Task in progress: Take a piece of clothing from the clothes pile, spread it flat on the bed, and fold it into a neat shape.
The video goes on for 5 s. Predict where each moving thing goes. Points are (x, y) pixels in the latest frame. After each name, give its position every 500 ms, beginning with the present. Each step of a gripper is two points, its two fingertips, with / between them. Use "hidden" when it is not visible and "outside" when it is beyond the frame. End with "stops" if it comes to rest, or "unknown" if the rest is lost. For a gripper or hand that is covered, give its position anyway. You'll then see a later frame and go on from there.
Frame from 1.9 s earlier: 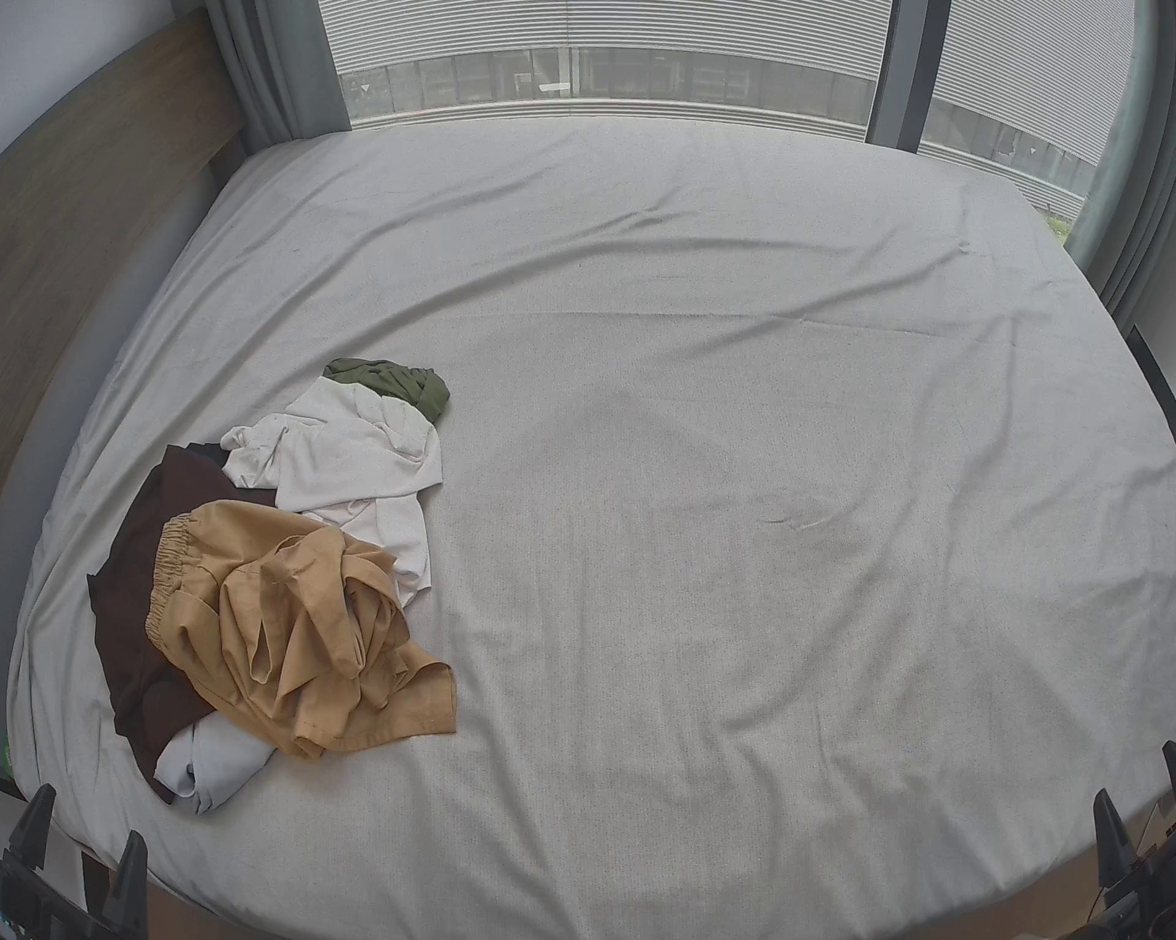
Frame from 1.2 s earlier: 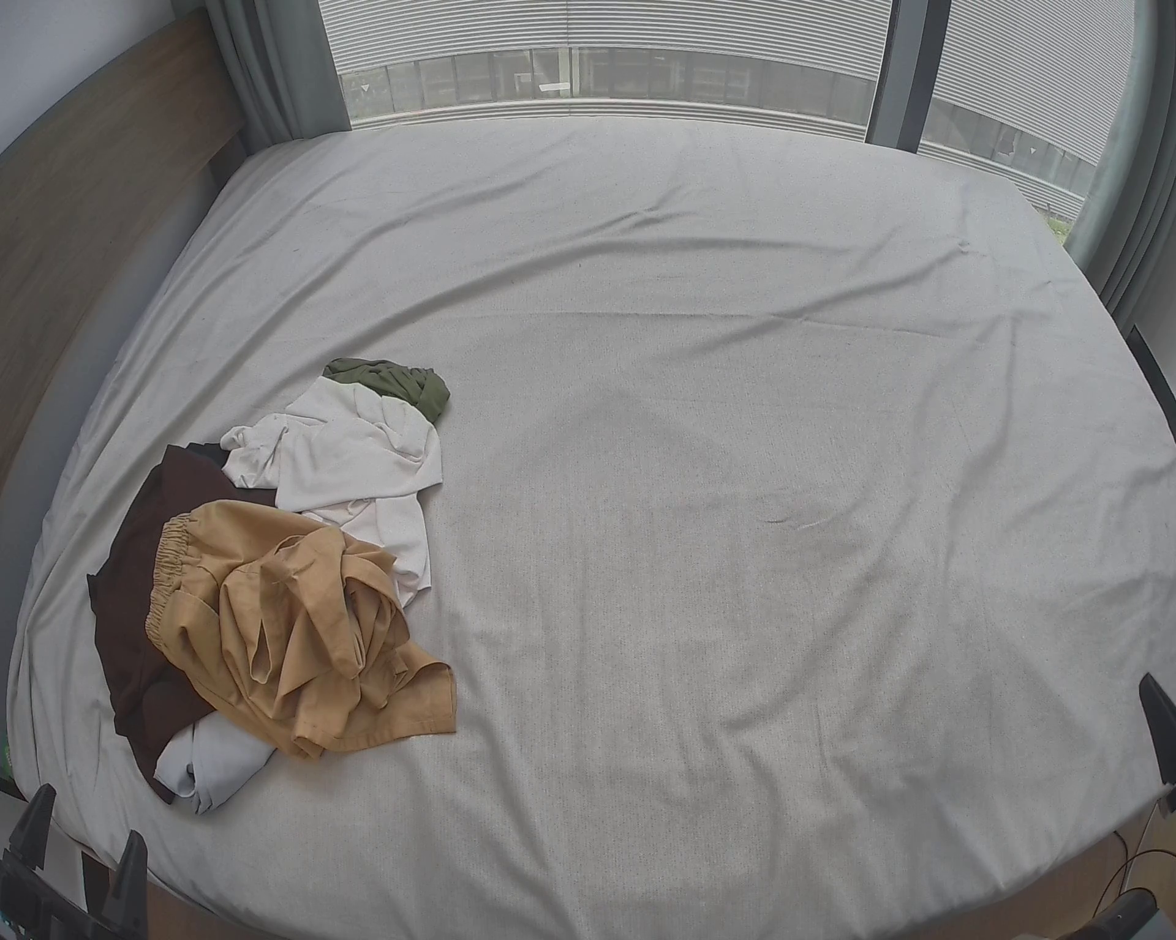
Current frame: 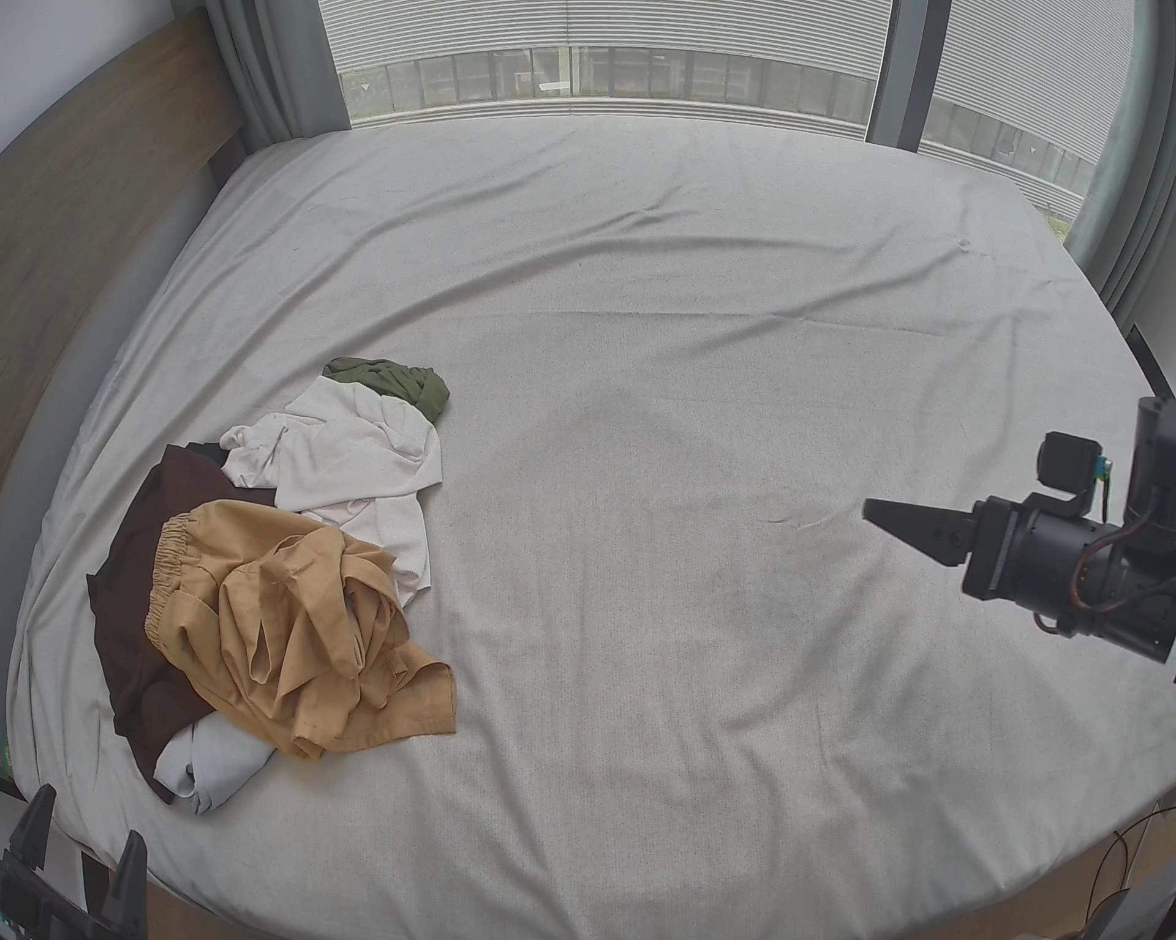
tan drawstring shorts: (294, 628) (294, 628) (294, 628) (294, 628) (294, 628) (294, 628) (294, 628) (294, 631) (308, 636) (332, 645) (370, 643)
robot's right gripper: (858, 499)/(928, 510) (702, 549)/(788, 546) (562, 620)/(656, 603) (481, 679)/(574, 655) (426, 726)/(515, 701) (378, 722)/(470, 709) (361, 717)/(451, 713) (416, 715)/(420, 715) (459, 725)/(464, 725) (533, 702)/(538, 702) (611, 688)/(616, 688)

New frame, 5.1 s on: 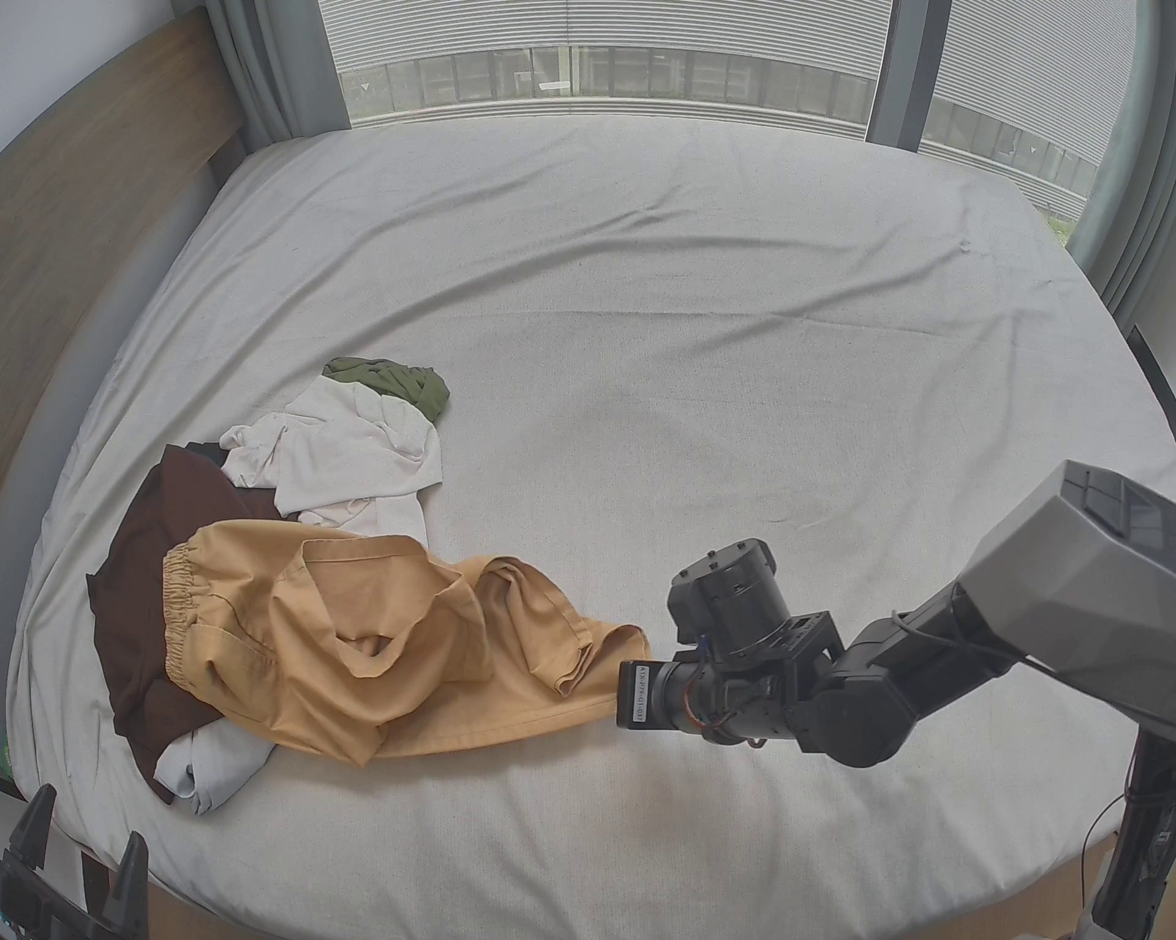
tan drawstring shorts: (379, 643) (434, 657) (480, 672) (526, 686) (570, 701) (598, 713) stops
robot's left gripper: (52, 786)/(135, 834) (53, 786)/(136, 834) (52, 786)/(136, 834) (52, 786)/(136, 834) (53, 786)/(136, 834) (53, 786)/(136, 834) (53, 786)/(136, 834) (53, 786)/(136, 834) (53, 786)/(136, 834) (21, 752)/(98, 812) (53, 580)/(67, 612)
robot's right gripper: (626, 684)/(631, 685) (688, 693)/(693, 693) (758, 713)/(763, 713) (807, 717)/(812, 717) (840, 745)/(844, 745) (862, 767)/(866, 767) (814, 739)/(885, 738) (775, 704)/(845, 685) (661, 672)/(732, 636) (591, 638)/(669, 604) (594, 641)/(670, 609)

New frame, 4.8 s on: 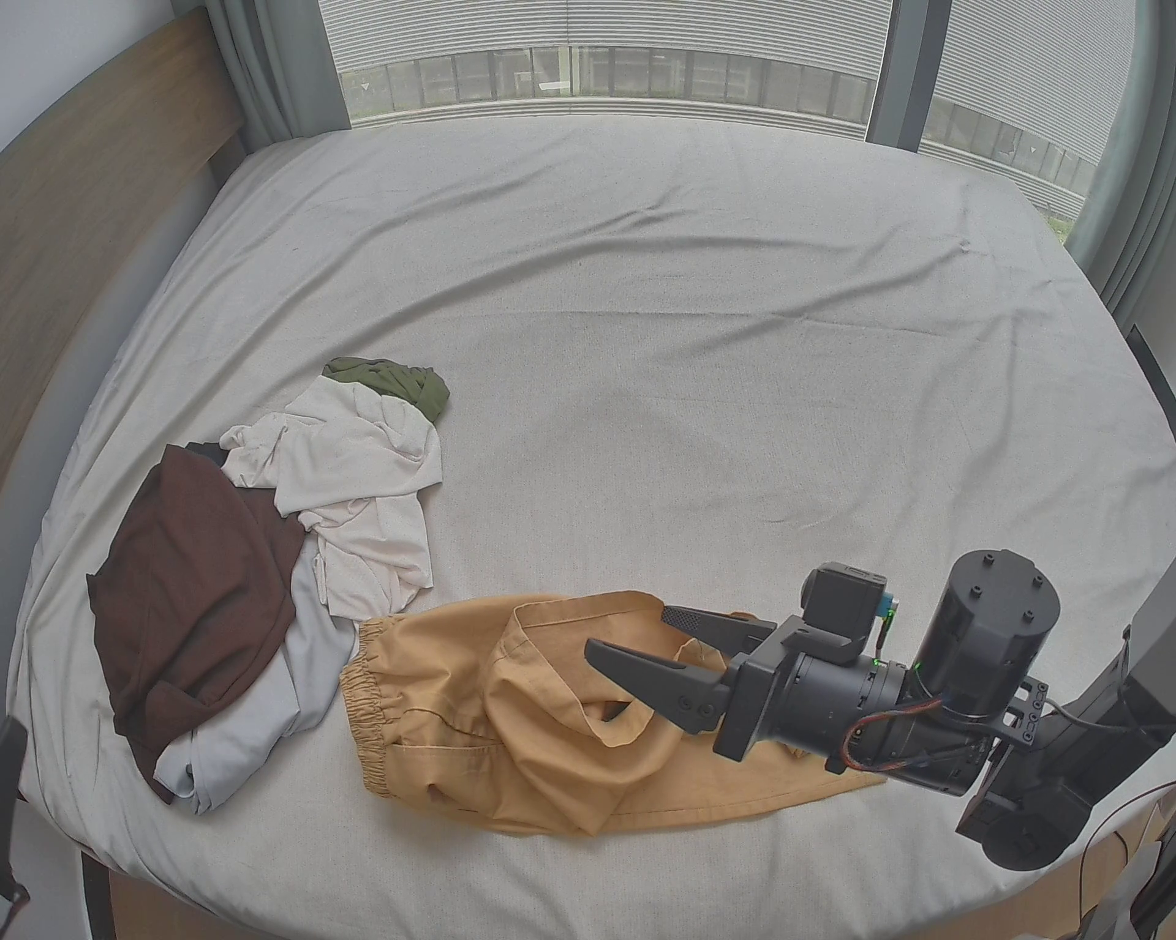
robot's left gripper: outside/(15, 704) (194, 594)/(232, 621) (291, 600)/(334, 638) (299, 615)/(350, 626) (307, 610)/(353, 614) (311, 684)/(357, 684) (346, 721)/(397, 722) (377, 691)/(427, 684) (399, 716)/(449, 713) (418, 698)/(421, 697) (421, 676)/(424, 676)
robot's right gripper: (591, 640)/(668, 606) (602, 642)/(678, 614) (606, 648)/(681, 621) (600, 651)/(677, 624) (595, 651)/(672, 626) (590, 652)/(666, 628) (589, 654)/(666, 630) (590, 654)/(666, 630) (591, 654)/(667, 630) (586, 650)/(663, 626) (543, 633)/(624, 613)

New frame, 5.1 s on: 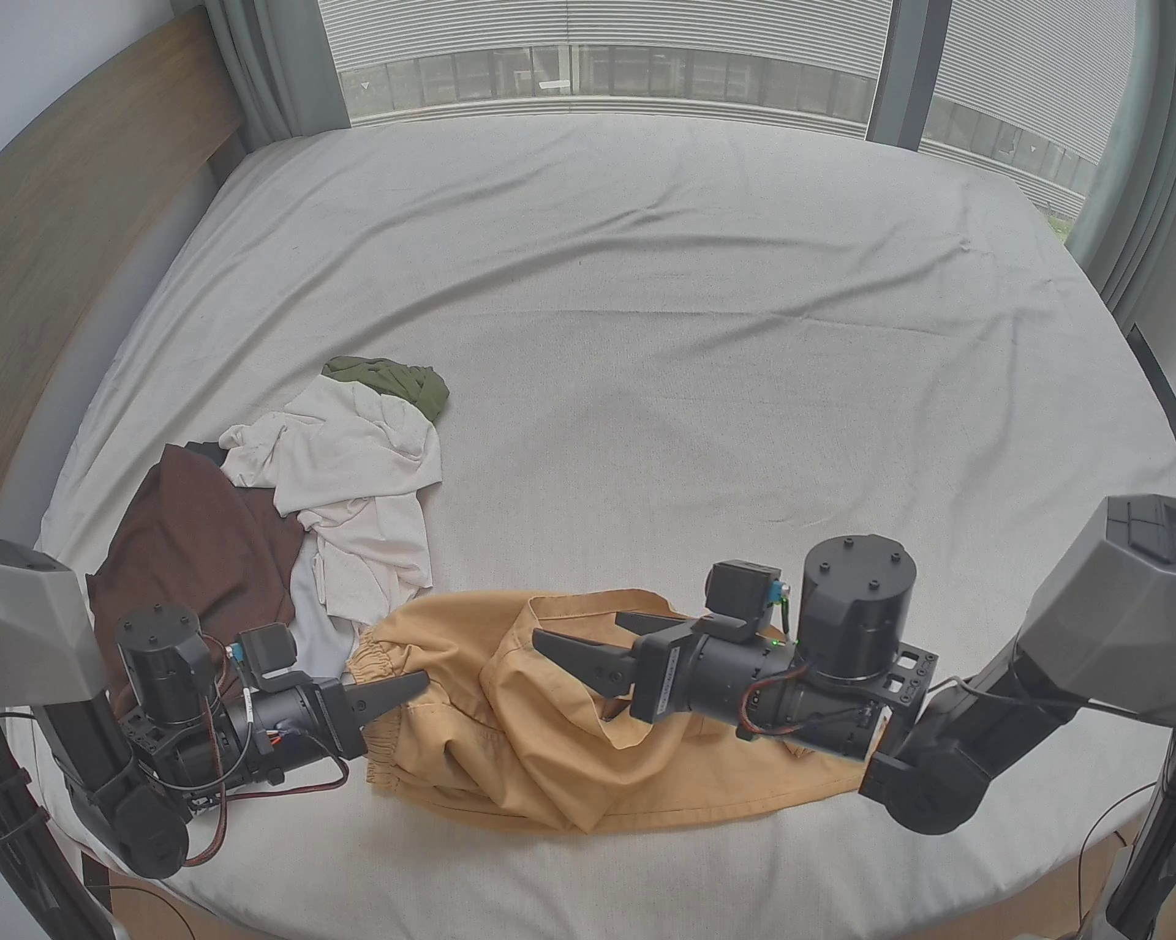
robot's right gripper: (533, 624)/(616, 607) (491, 597)/(574, 589) (469, 640)/(552, 624) (520, 642)/(524, 641) (619, 648)/(623, 647) (639, 683)/(643, 682) (577, 690)/(645, 676) (528, 652)/(607, 641) (474, 636)/(556, 622) (455, 652)/(536, 635) (497, 636)/(501, 635)

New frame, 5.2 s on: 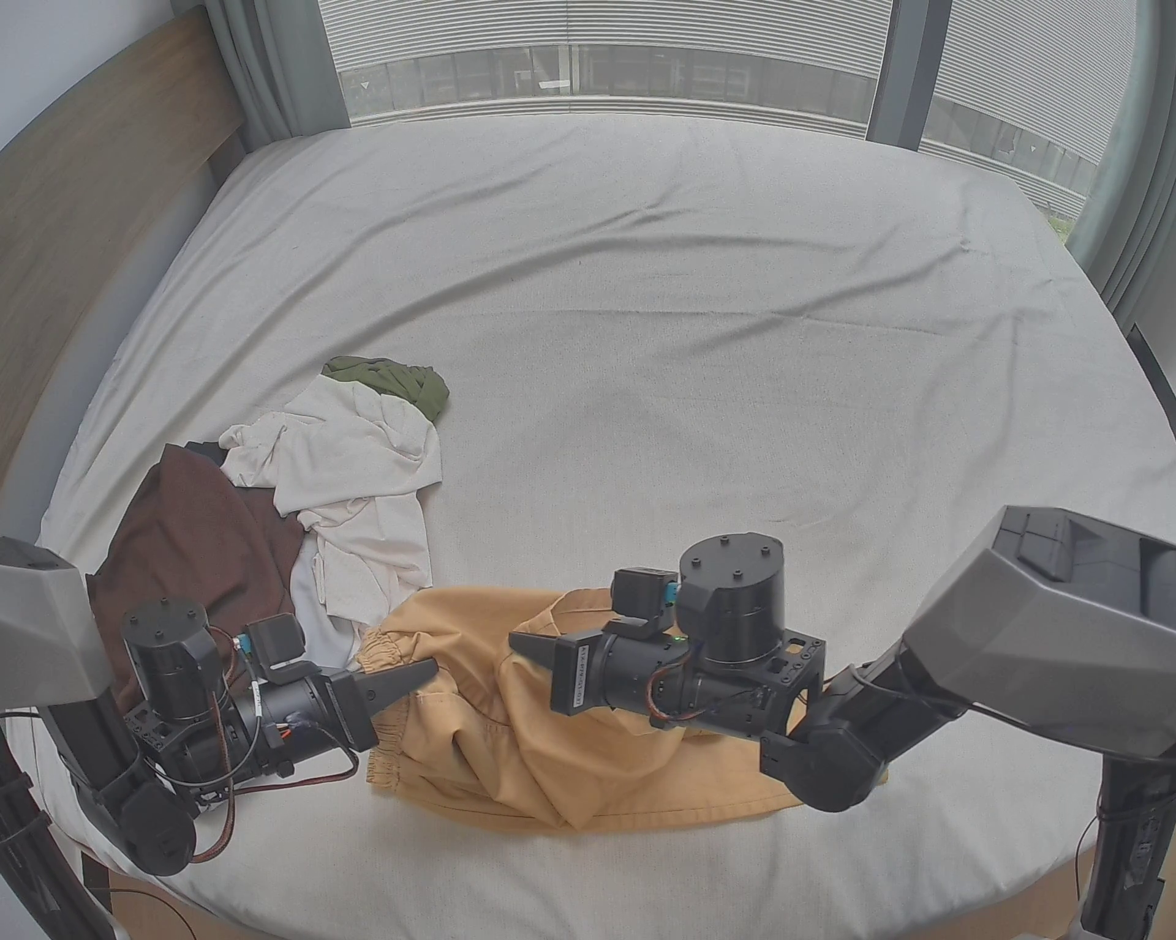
tan drawstring shorts: (599, 707) (603, 687) (608, 666) (612, 646) (618, 640) (625, 633) (631, 623) (633, 598) (635, 583) stops
robot's left gripper: (430, 661)/(433, 661) (404, 555)/(408, 556) (389, 513)/(392, 513) (397, 480)/(400, 480) (421, 511)/(424, 512) (437, 515)/(440, 516) (389, 460)/(392, 459) (352, 425)/(355, 425) (349, 414)/(352, 413) (347, 415)/(350, 415) (339, 412)/(342, 411)
robot's right gripper: (518, 631)/(522, 630) (653, 564)/(657, 563) (815, 540)/(817, 539) (871, 525)/(871, 524) (877, 519)/(878, 518) (878, 506)/(879, 506) (919, 428)/(919, 429) (942, 403)/(943, 404) (959, 377)/(959, 378) (964, 372)/(965, 373) (950, 380)/(951, 380)

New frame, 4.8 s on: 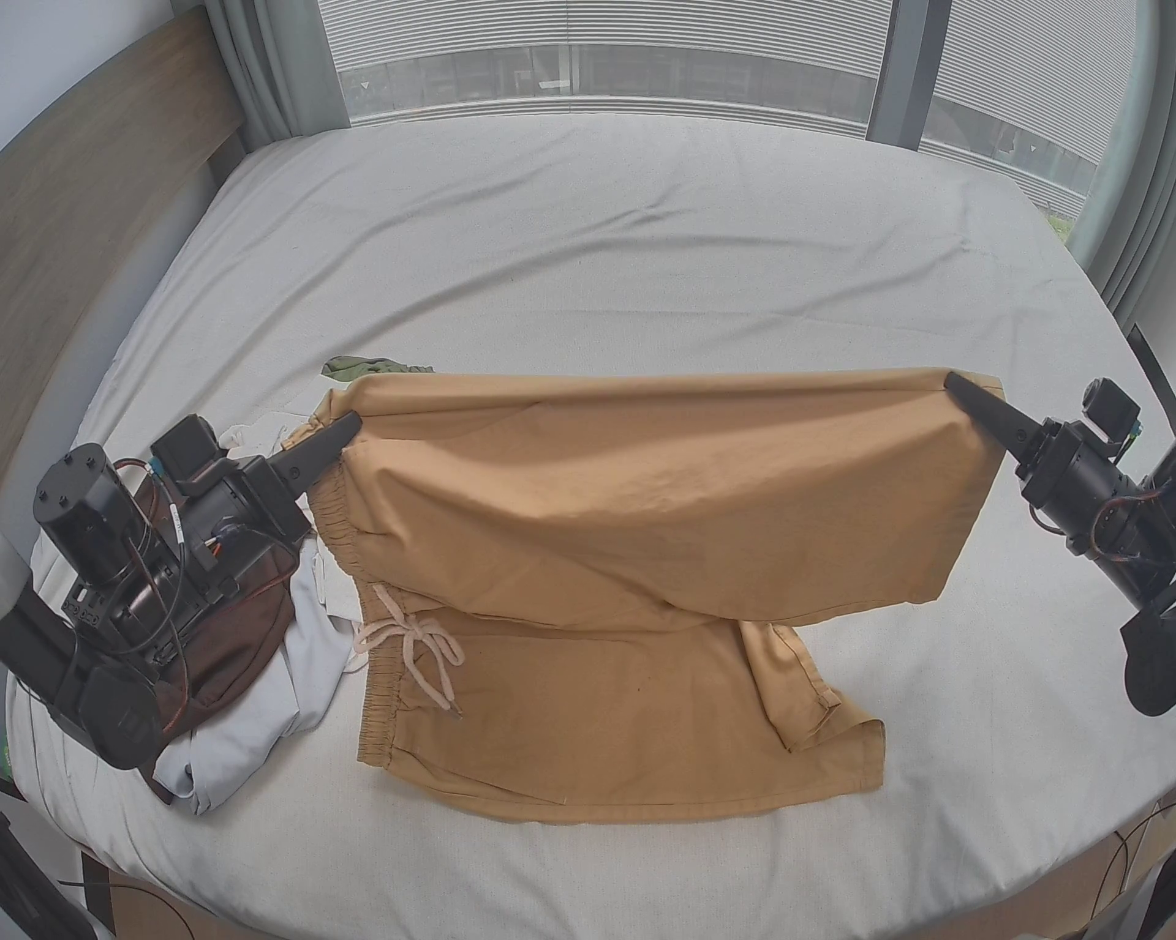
tan drawstring shorts: (634, 582) (625, 582) (625, 582) (625, 586) (622, 587) (611, 602) (603, 614) stops
robot's left gripper: (344, 417)/(347, 416) (329, 406)/(332, 405) (356, 414)/(359, 413) (371, 407)/(374, 405) (378, 397)/(381, 395) (374, 412)/(391, 402) (365, 446)/(422, 419) (348, 517)/(406, 498) (309, 555)/(371, 559) (328, 619)/(389, 636) (340, 654)/(398, 680)
robot's right gripper: (958, 372)/(958, 372) (949, 377)/(950, 377) (918, 368)/(920, 369) (881, 368)/(883, 369) (861, 363)/(862, 364) (854, 363)/(863, 367) (836, 420)/(873, 428) (850, 500)/(889, 496) (847, 548)/(889, 535) (835, 587)/(879, 571) (807, 622)/(854, 601)

